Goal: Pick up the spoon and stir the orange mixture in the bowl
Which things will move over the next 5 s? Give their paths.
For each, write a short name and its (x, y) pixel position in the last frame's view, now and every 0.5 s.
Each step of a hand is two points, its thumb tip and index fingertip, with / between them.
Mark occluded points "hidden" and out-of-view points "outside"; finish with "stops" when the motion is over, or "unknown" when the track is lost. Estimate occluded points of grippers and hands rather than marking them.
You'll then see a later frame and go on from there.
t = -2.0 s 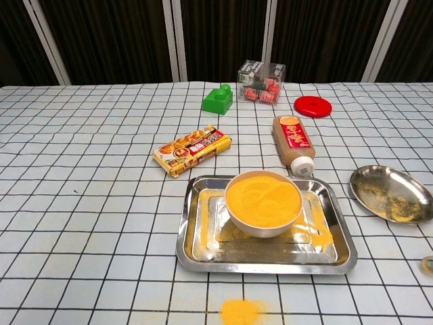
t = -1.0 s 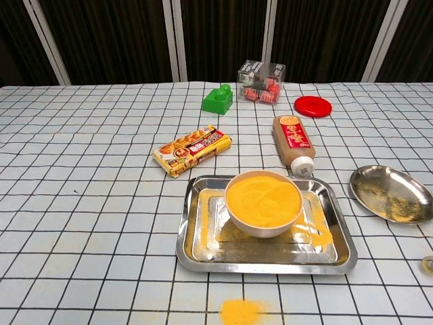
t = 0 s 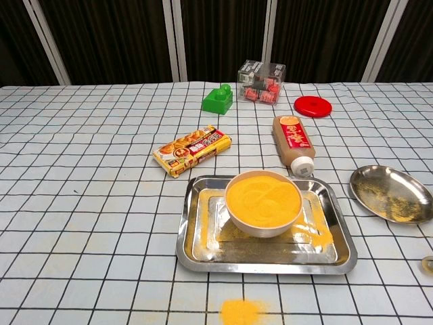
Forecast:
clear plastic spoon: (429, 265) (429, 265) (429, 265) (429, 265) (429, 265) (429, 265) (424, 215) (408, 187) (349, 184) (304, 179) (303, 175)
silver robot hand: outside outside outside outside outside outside outside outside (361, 183)/(360, 172) (339, 178)/(338, 167) (337, 174)/(337, 164)

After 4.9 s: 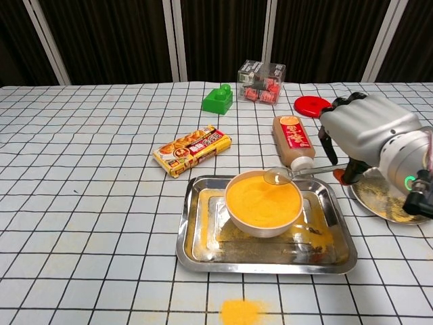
clear plastic spoon: (301, 173) (307, 180) (294, 184) (290, 192) stops
silver robot hand: (335, 173)/(335, 162) (343, 178)/(342, 168) (330, 183)/(330, 172) (328, 184)/(322, 169) (335, 194)/(315, 162) (341, 206)/(322, 177) (336, 208)/(321, 184) (322, 203)/(309, 182) (311, 202)/(301, 183) (309, 202)/(298, 184) (312, 200)/(301, 180)

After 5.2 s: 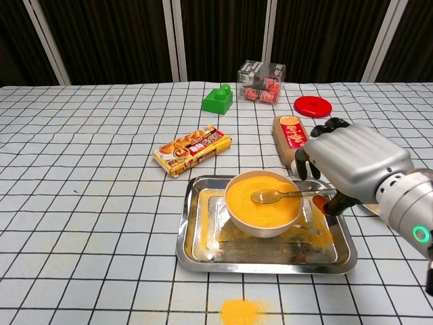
clear plastic spoon: (291, 195) (291, 195) (291, 195) (291, 197) (290, 198) (283, 190) (275, 184) (273, 188) (283, 195) (293, 189) (302, 196)
silver robot hand: (315, 198)/(303, 179) (314, 197)/(306, 185) (315, 196)/(309, 187) (315, 193)/(311, 189) (314, 191)/(312, 188) (308, 185)/(306, 182) (302, 181)/(299, 178) (302, 182)/(297, 179) (310, 185)/(303, 182) (319, 177)/(313, 173) (329, 184)/(323, 180)

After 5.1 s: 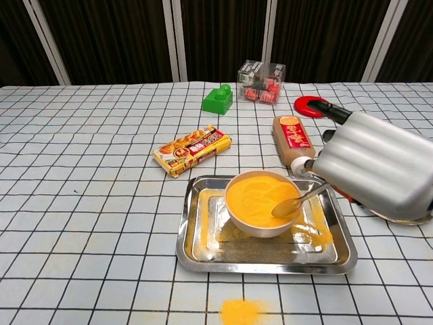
clear plastic spoon: (304, 198) (299, 201) (289, 183) (301, 193) (304, 202) (294, 192) (293, 176) (297, 170) (295, 186) (290, 190) (300, 162)
silver robot hand: (331, 186)/(325, 182) (323, 190)/(317, 186) (315, 174)/(309, 169) (328, 182)/(323, 178) (329, 193)/(324, 188) (318, 182)/(313, 178) (319, 165)/(314, 161) (323, 159)/(319, 155) (319, 177)/(314, 172) (313, 181)/(309, 177) (326, 152)/(322, 148)

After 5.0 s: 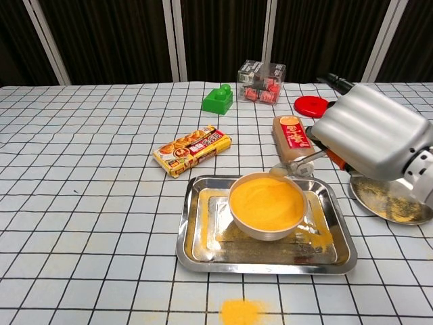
clear plastic spoon: (300, 162) (303, 180) (296, 192) (288, 197) (283, 192) (288, 194) (294, 193) (301, 181) (302, 181) (376, 127) (404, 148)
silver robot hand: (326, 152)/(322, 148) (329, 171)/(325, 167) (323, 184)/(318, 180) (316, 188)/(312, 184) (313, 181)/(309, 177) (317, 183)/(312, 180) (321, 183)/(317, 180) (331, 172)/(327, 168) (336, 171)/(333, 168) (412, 122)/(409, 119) outside

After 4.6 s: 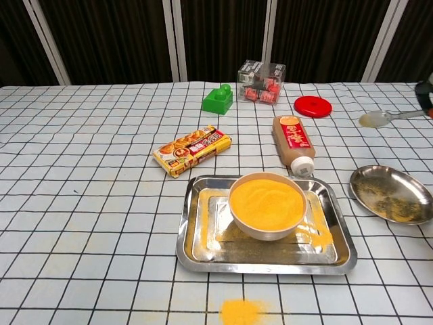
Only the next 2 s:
clear plastic spoon: (395, 116) (407, 155) (413, 185) (410, 193) (407, 192)
silver robot hand: (430, 112)/(428, 109) outside outside outside (432, 193)/(424, 153)

